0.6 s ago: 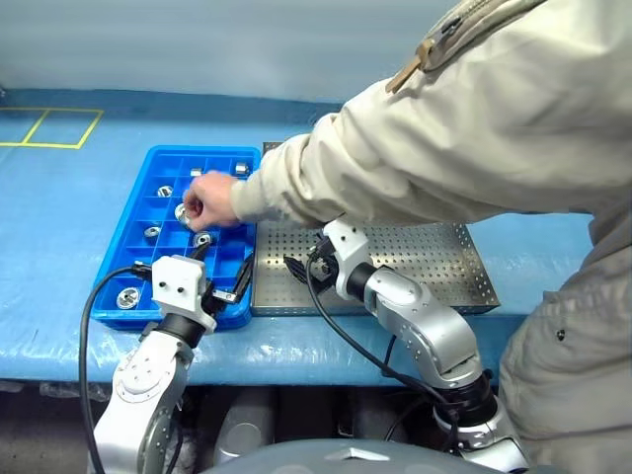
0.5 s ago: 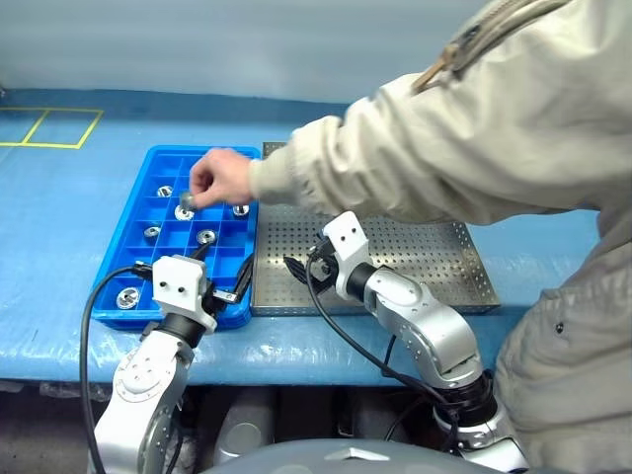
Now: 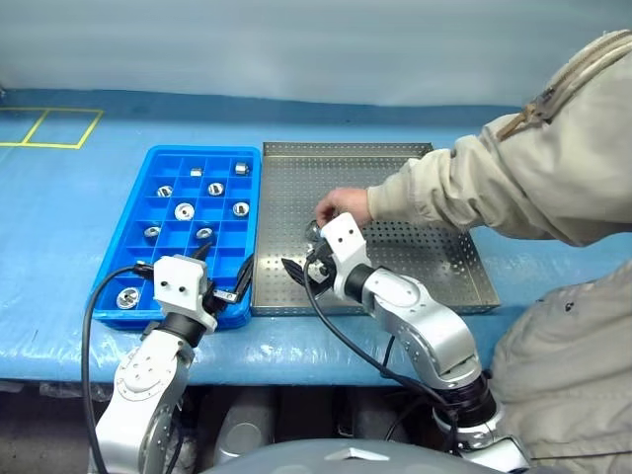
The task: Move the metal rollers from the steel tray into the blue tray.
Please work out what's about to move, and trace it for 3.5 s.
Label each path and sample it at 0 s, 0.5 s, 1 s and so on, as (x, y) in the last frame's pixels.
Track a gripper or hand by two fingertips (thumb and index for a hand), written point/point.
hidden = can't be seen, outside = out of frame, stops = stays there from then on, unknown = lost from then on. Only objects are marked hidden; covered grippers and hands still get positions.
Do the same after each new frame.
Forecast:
metal roller: (314, 231) (313, 231) (311, 230) (309, 225) (290, 238) (271, 251) (249, 262) hidden
left gripper: (210, 243)/(253, 253) (210, 244)/(252, 254) (210, 245)/(251, 255) (205, 249)/(248, 257) (184, 253)/(230, 258) (163, 258)/(212, 258) (177, 237)/(224, 243) (204, 215)/(249, 229)
right gripper: (281, 259)/(318, 235) (289, 251)/(318, 231) (296, 242)/(318, 228) (300, 231)/(317, 221) (279, 244)/(298, 233) (257, 257)/(278, 245) (283, 253)/(313, 234) (316, 249)/(354, 227)
human hand: (321, 229)/(318, 222) (412, 282)/(410, 282) (504, 334)/(501, 342) (578, 371)/(576, 386) outside outside outside outside

